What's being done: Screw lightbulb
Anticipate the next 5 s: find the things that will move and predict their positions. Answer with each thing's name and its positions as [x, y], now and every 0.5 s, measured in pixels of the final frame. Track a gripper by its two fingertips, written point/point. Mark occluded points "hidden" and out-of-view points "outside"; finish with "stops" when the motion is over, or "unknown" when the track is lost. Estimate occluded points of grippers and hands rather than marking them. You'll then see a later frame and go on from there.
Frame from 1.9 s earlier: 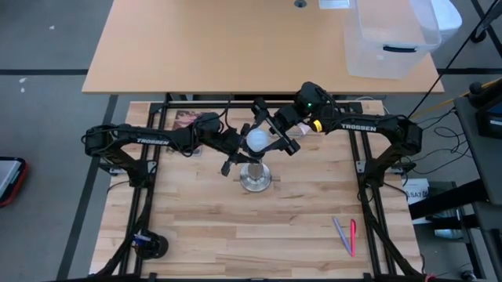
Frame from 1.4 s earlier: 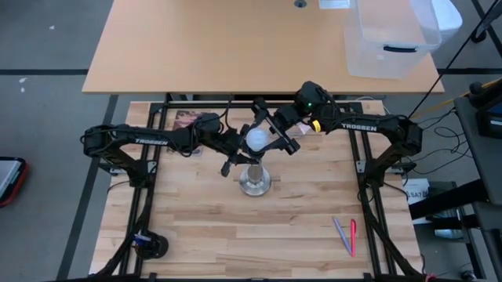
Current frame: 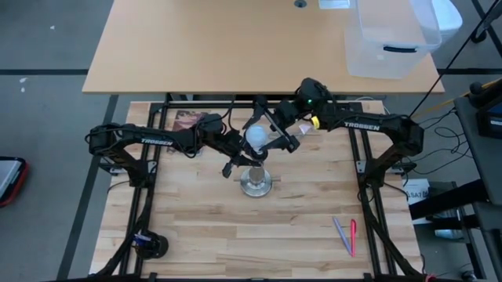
white lightbulb: [256, 139] [256, 138] [256, 138] [256, 138] [267, 129] [275, 115] [283, 112] [292, 133] [296, 151] [294, 155] [291, 160]
robot's right gripper: [259, 146]/[243, 126] [261, 148]/[245, 128] [256, 145]/[245, 130] [256, 147]/[245, 132] [265, 145]/[253, 129] [272, 124]/[268, 107] [275, 109]/[280, 99] [285, 137]/[292, 131] [291, 153]/[298, 149] [290, 160]/[298, 156] [286, 163]/[294, 157]

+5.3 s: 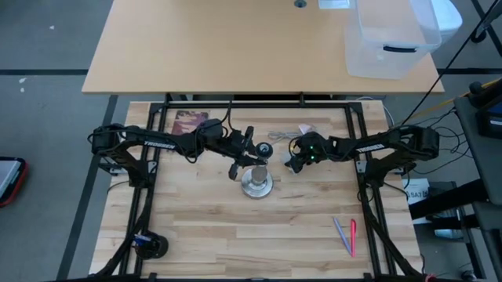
white lightbulb: [290, 163] [282, 168] [279, 170] stops
silver lamp base with black socket: [259, 172] [259, 172] [252, 168] [242, 161] [231, 154] [219, 172] [226, 179] stops
bundled power cord with pink tag: [293, 133] [293, 133] [291, 134] [287, 134] [282, 135] [258, 138] stops
robot's left gripper: [267, 161]/[265, 165] [268, 161]/[267, 164] [269, 158]/[267, 165] [265, 148]/[262, 162] [229, 129]/[228, 146] [240, 139]/[240, 155] [253, 143]/[252, 159] [247, 141]/[246, 157] [246, 145]/[245, 159] [246, 153]/[245, 166] [246, 152]/[246, 165]
robot's right gripper: [285, 164]/[293, 157] [284, 159]/[290, 150] [289, 149]/[293, 137] [299, 150]/[299, 133] [315, 134]/[319, 114] [323, 131]/[328, 111] [322, 134]/[326, 115] [320, 137]/[325, 118] stops

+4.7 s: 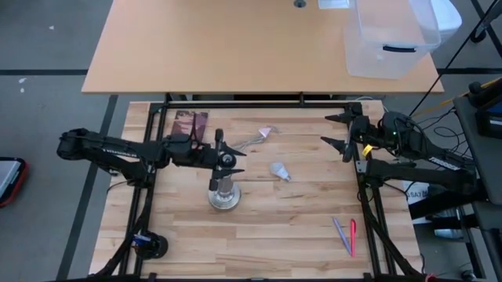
robot's left gripper: [246, 155]/[245, 168] [246, 148]/[246, 162] [247, 139]/[248, 161] [235, 148]/[233, 172] [218, 153]/[215, 179] [194, 144]/[193, 169] [185, 143]/[187, 165] [191, 148]/[192, 169] [198, 155]/[200, 174] stops
robot's right gripper: [319, 137]/[323, 118] [319, 136]/[323, 118] [319, 137]/[323, 119] [319, 138]/[323, 120] [319, 138]/[323, 120] [319, 144]/[321, 126] [340, 146]/[342, 125] [335, 146]/[336, 127] [317, 156]/[319, 138] [314, 162]/[315, 144] [313, 163]/[314, 146]

